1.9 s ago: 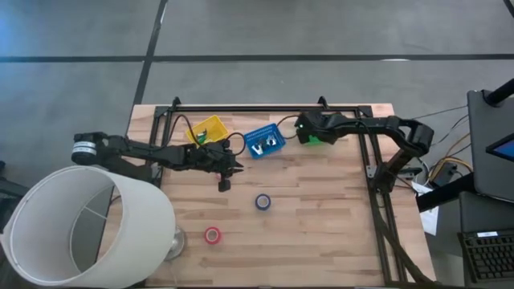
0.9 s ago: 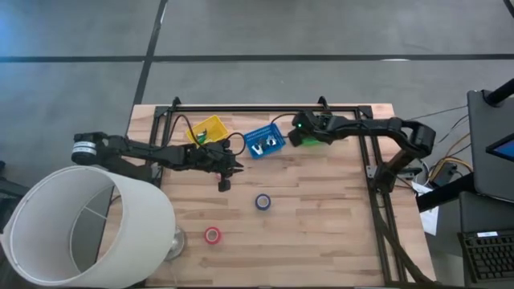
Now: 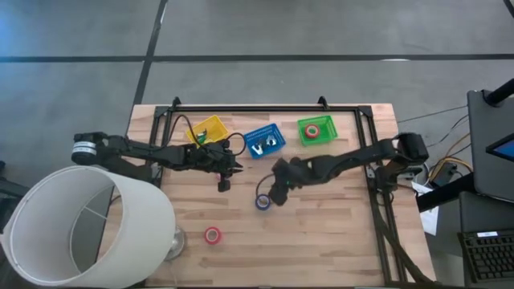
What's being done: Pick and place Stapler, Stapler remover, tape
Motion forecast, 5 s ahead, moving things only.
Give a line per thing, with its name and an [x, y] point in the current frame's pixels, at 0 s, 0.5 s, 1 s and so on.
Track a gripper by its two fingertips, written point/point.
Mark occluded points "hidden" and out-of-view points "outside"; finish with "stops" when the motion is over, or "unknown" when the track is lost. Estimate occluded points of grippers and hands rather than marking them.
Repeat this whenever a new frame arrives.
blue tape roll: [263, 201] [263, 201] hidden hidden hidden hidden hidden hidden hidden hidden [318, 133]
robot's left gripper: [242, 166]/[242, 169] [242, 166]/[242, 169] [242, 166]/[242, 169] [242, 166]/[242, 170] [242, 166]/[242, 170] [242, 166]/[242, 170] [242, 166]/[242, 170] [242, 166]/[242, 170] [242, 166]/[242, 169] [241, 168]/[241, 171] [224, 169]/[225, 172]
robot's right gripper: [272, 185]/[277, 179] [264, 199]/[269, 193] [265, 200]/[268, 196] [285, 191]/[286, 190] [306, 157]/[307, 155] [323, 130]/[325, 129] [326, 126]/[328, 125] [324, 126]/[329, 123] [317, 130]/[322, 127] [296, 136]/[301, 132] [290, 157]/[295, 152]

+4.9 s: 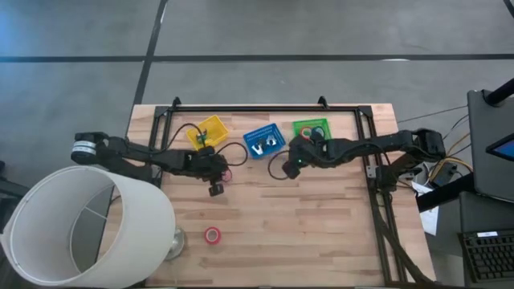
pink tape roll: [224, 174] [227, 173] [227, 173] [226, 172] hidden [257, 165] [257, 159] [257, 153] [256, 151] [255, 151] [263, 148]
robot's left gripper: [225, 171]/[226, 174] [226, 172]/[227, 175] [228, 174]/[230, 176] [226, 171]/[229, 179] [231, 173]/[231, 175] [255, 180]/[255, 182] [256, 163]/[256, 165] [259, 160]/[259, 163] stops
robot's right gripper: [291, 154]/[295, 149] [289, 159]/[294, 154] [289, 160]/[294, 154] [289, 159]/[294, 154] [285, 162]/[290, 157] [267, 176]/[269, 170] [265, 165]/[269, 160] [261, 161]/[265, 156] [258, 155]/[262, 150] stops

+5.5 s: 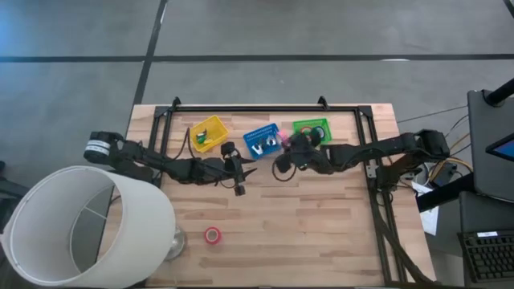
pink tape roll: [284, 138] [306, 133] [306, 134] [304, 137] stops
red tape roll: [212, 235] [212, 235] [212, 235] [212, 235] [212, 235] [212, 235] [212, 235] [212, 235] [212, 235] [225, 220] [244, 179]
robot's left gripper: [255, 161]/[257, 167] [254, 161]/[256, 167] [254, 161]/[256, 167] [254, 160]/[256, 166] [254, 160]/[256, 166] [256, 165]/[257, 171] [244, 205]/[242, 211] [219, 224]/[217, 230] [216, 225]/[214, 231] [221, 224]/[220, 225] [247, 164]/[248, 166]
robot's right gripper: [281, 144]/[285, 141] [304, 139]/[309, 136] [305, 139]/[310, 136] [301, 142]/[306, 139] [303, 141]/[310, 137] [307, 136]/[315, 132] [310, 134]/[318, 129] [310, 134]/[318, 129] [310, 134]/[318, 129] [311, 135]/[318, 130] [302, 137]/[309, 133]

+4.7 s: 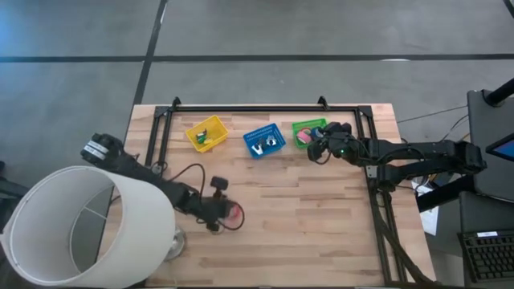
red tape roll: [232, 212] [252, 156] [259, 145] [263, 144] [270, 142] [286, 135] [303, 128] [312, 124] hidden [307, 130] [308, 132]
robot's left gripper: [233, 205]/[233, 207] [252, 146]/[253, 148] [258, 138]/[260, 139] [262, 136]/[263, 138] [261, 138]/[263, 140] [261, 139]/[264, 144] [258, 142]/[261, 147] [258, 142]/[261, 147] [259, 143]/[262, 149] [258, 149]/[261, 154] [234, 144]/[235, 147]
robot's right gripper: [310, 135]/[317, 130] [289, 145]/[293, 140] [269, 146]/[273, 142] [262, 149]/[265, 144] [265, 146]/[267, 144] [270, 146]/[272, 144] [294, 131]/[298, 128] [309, 127]/[314, 124] [303, 127]/[308, 124] [303, 126]/[310, 121] [315, 133]/[319, 129]

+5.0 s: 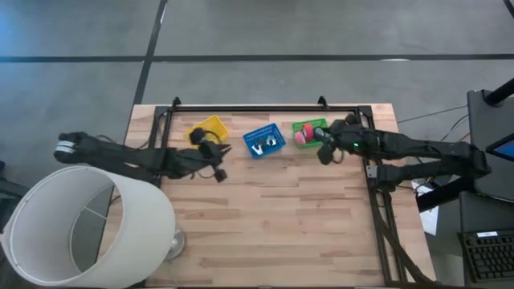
robot's left gripper: [231, 144]/[233, 146] [210, 149]/[210, 149] [200, 150]/[201, 150] [198, 155]/[198, 155] [201, 160]/[201, 160] stops
robot's right gripper: [316, 134]/[320, 129] [324, 139]/[325, 137] [330, 144]/[330, 144] [331, 153]/[331, 153] [328, 157]/[328, 157] stops

